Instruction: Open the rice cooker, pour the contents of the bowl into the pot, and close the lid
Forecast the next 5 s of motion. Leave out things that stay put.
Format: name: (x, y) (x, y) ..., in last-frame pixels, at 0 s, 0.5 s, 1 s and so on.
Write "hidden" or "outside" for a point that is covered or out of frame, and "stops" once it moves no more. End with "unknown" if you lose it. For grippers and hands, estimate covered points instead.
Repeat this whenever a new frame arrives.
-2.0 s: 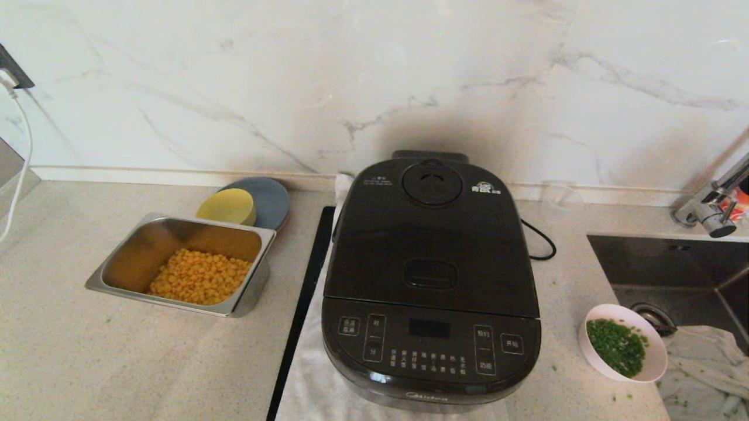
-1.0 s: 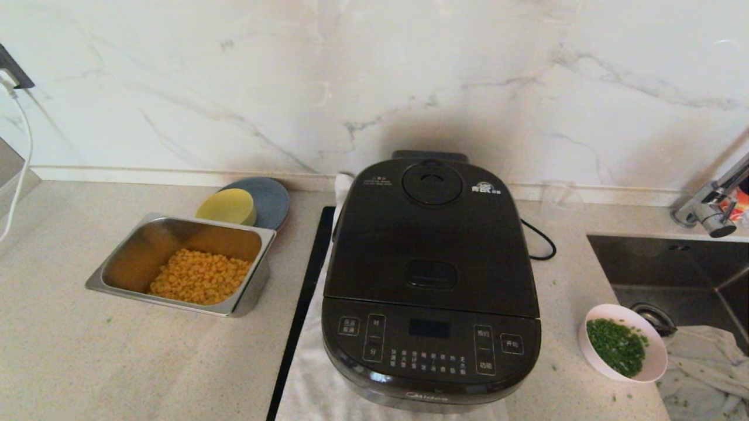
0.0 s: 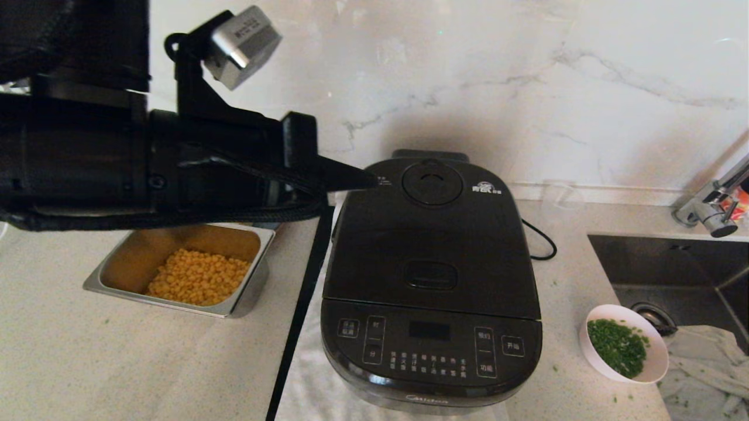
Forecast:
robot's left gripper: (345, 183) (396, 243) (397, 274) (399, 269) (391, 271) (391, 282) (400, 292) (396, 283) (395, 271) (392, 284) (392, 281)

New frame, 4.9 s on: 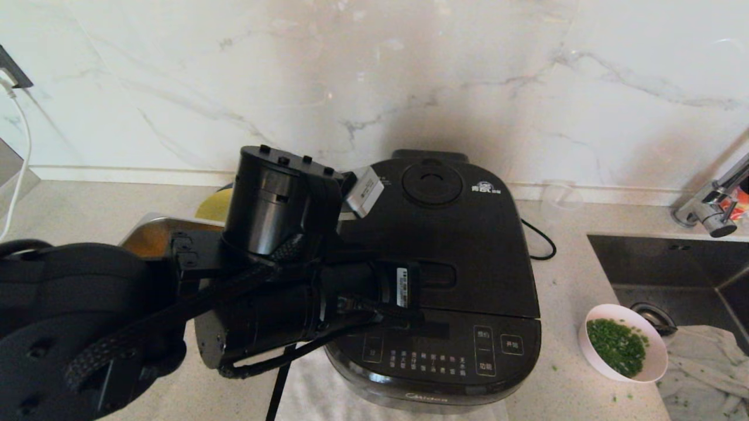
black rice cooker lid: (431, 234) (443, 188) (456, 91) (456, 89) (456, 88) (456, 87) (456, 83) (456, 75) stops
robot's left gripper: (392, 285) (377, 187) outside (212, 249) (376, 219) (436, 155) (449, 114) (447, 97) (430, 81) (434, 89) (403, 85)

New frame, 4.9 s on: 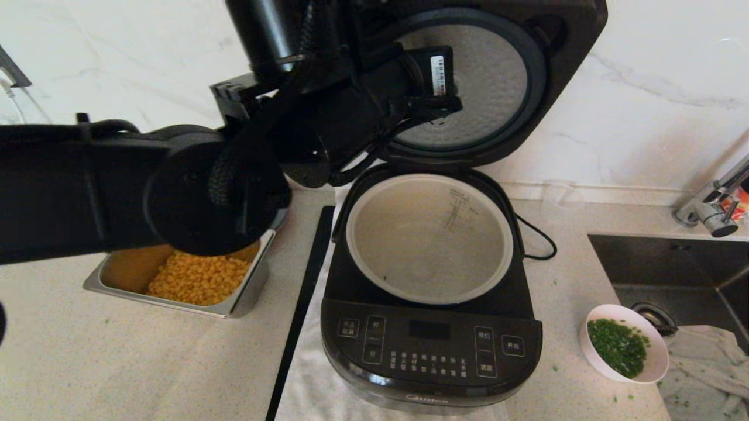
robot's left gripper: (417, 81) (311, 130) outside outside outside stops

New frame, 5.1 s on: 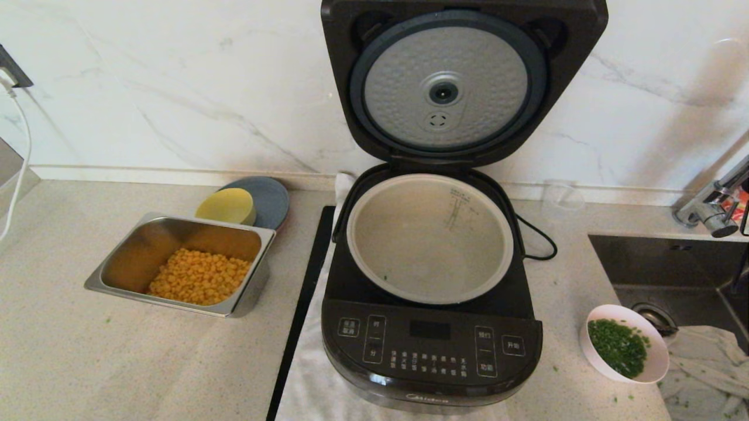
robot's right gripper: outside outside outside outside (741, 190) (736, 194) (738, 205) (742, 215) (748, 204) outside (742, 195)

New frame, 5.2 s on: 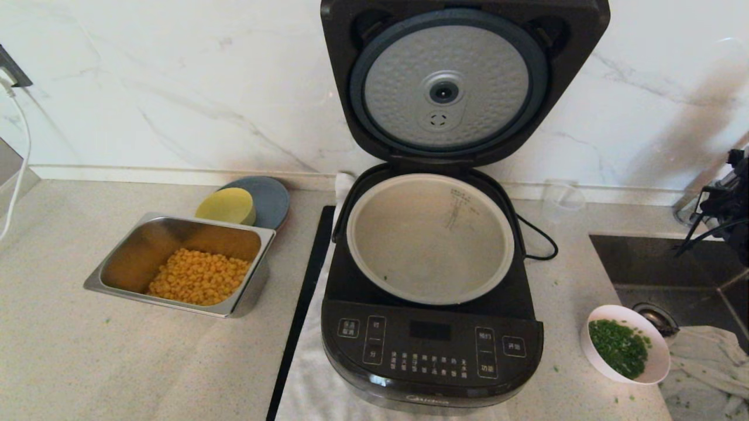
robot's right gripper: (743, 196) (745, 208) (747, 215) (746, 194) (708, 301) (698, 390) (698, 387) (698, 392) (688, 387) (684, 379) (683, 352)

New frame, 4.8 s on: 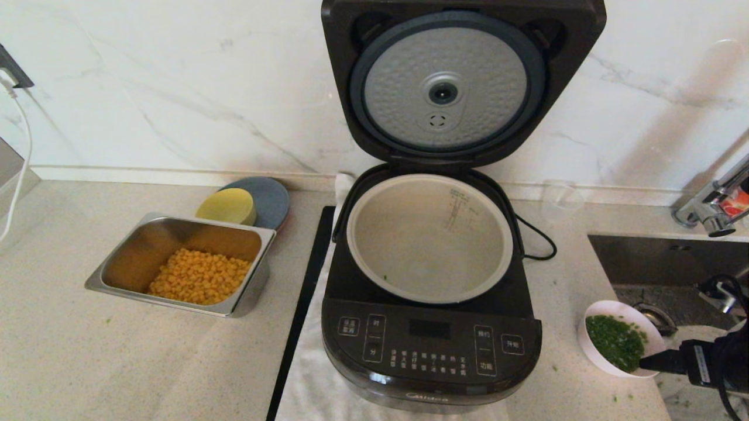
pink bowl of chopped scallions: (621, 339) (621, 339) (621, 339) (627, 339) (638, 336) (638, 329) hidden hidden hidden hidden hidden
robot's right gripper: (686, 362) (676, 344) (670, 340) (665, 344) (665, 343) (667, 337) (721, 324) outside outside outside outside

